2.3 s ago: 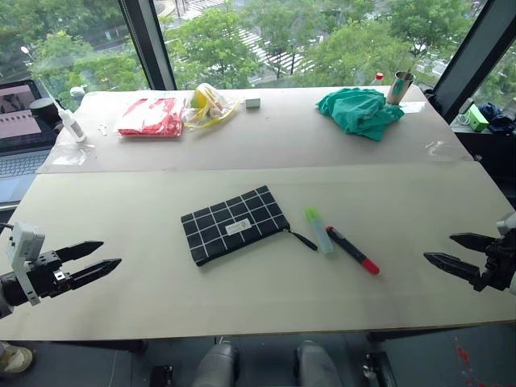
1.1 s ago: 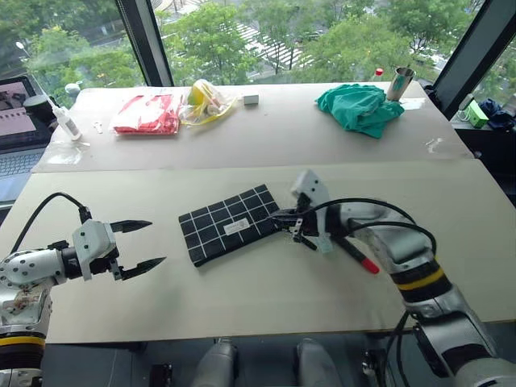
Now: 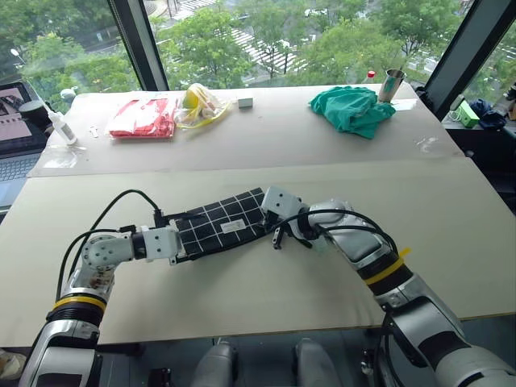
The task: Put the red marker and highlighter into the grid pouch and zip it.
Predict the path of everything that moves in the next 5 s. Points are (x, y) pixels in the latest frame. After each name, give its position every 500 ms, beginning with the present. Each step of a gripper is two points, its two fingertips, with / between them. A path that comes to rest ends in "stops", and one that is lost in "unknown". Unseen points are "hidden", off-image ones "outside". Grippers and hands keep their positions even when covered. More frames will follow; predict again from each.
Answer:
black grid pouch: (228, 226) (229, 225) (232, 224) (242, 213) (243, 214) (243, 214) (242, 212) (236, 205) (238, 206) (245, 211) (246, 212)
left gripper: (203, 215)/(213, 251) (213, 230)/(217, 246) (217, 238)/(219, 243) (223, 223)/(225, 226) (223, 228)/(225, 231) (223, 228)/(225, 231) (222, 229)/(223, 233) (221, 230)/(223, 233) (222, 229)/(224, 232) (224, 223)/(226, 227) (224, 223)/(225, 227)
right gripper: (259, 222)/(257, 225) (279, 202)/(270, 211) (304, 176)/(287, 192) (308, 215)/(290, 239) (305, 206)/(285, 226) (282, 219)/(277, 226) (257, 230)/(254, 234) (239, 232)/(237, 235) (235, 238)/(232, 242) (235, 235)/(233, 249) (298, 214)/(290, 234)

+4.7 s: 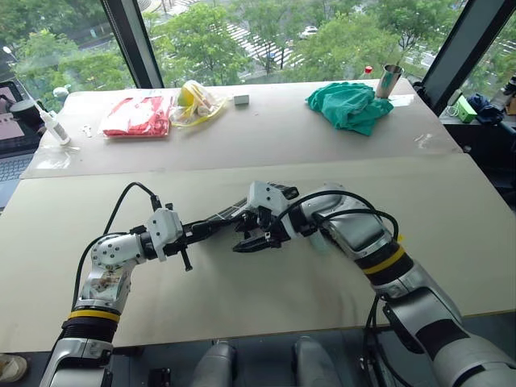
red and black marker: hidden (350, 249) (350, 249) (351, 239) (354, 223) (357, 206) (309, 208) (307, 203) (306, 206) (301, 204) hidden
right gripper: (235, 229)/(232, 249) (341, 204)/(329, 224) (366, 216)/(352, 235) (365, 219)/(354, 234) (363, 211)/(355, 223) (361, 204)/(357, 212) (313, 204)/(310, 213) (311, 199)/(310, 208) (308, 202)/(308, 209) (289, 205)/(289, 212) (255, 218)/(255, 226)

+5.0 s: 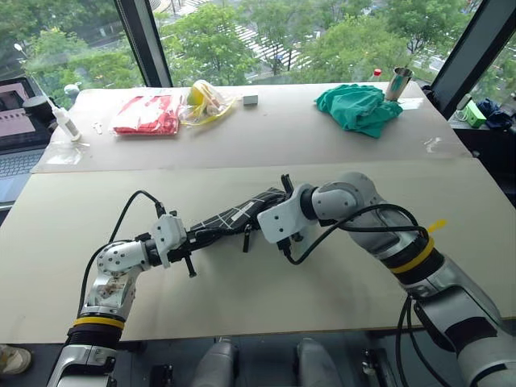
green highlighter: (307, 233) (307, 233) (307, 233) (307, 233) (307, 233) (307, 233) (313, 231) (329, 191) (302, 219) (287, 217) (261, 222)
right gripper: (255, 218)/(255, 226) (289, 177)/(290, 207) (315, 216)/(299, 230) (327, 219)/(307, 230) (322, 222)/(302, 227) (317, 227)/(297, 231) (318, 229)/(306, 235) (333, 184)/(327, 200) (306, 210)/(303, 227) (287, 208)/(287, 225) (261, 211)/(260, 231)

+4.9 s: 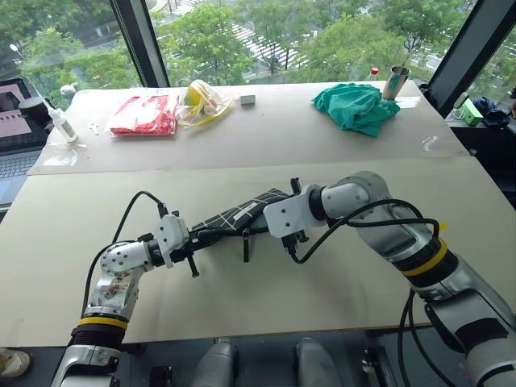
black grid pouch: (250, 215) (248, 215) (249, 215) (250, 215) (251, 214) (251, 214) (254, 215) (254, 215) (254, 219) (259, 231) (263, 236)
left gripper: (228, 229)/(230, 232) (230, 227)/(231, 230) (230, 227)/(231, 230) (230, 227)/(231, 230) (230, 227)/(231, 231) (230, 226)/(231, 229) (231, 227)/(233, 230) (232, 228)/(234, 231) (230, 225)/(231, 231) (230, 224)/(226, 249) (218, 221)/(211, 257)
right gripper: (263, 214)/(262, 230) (253, 202)/(253, 235) (252, 217)/(244, 243) (252, 232)/(236, 252) (243, 238)/(231, 248) (239, 233)/(234, 237) (273, 232)/(270, 236) (323, 218)/(318, 229) (359, 211)/(354, 229) (370, 213)/(363, 234) (369, 215)/(360, 236)

